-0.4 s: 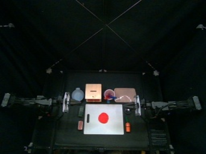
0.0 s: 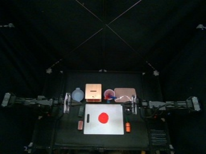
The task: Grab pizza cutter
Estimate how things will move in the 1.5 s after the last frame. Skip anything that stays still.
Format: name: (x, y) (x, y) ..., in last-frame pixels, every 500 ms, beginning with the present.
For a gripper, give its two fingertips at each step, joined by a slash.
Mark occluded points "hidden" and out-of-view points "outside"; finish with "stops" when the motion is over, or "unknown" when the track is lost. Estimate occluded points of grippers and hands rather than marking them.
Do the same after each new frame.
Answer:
right gripper: (120, 104)/(120, 105) (118, 100)/(118, 103) (114, 96)/(114, 103) (112, 95)/(111, 103)

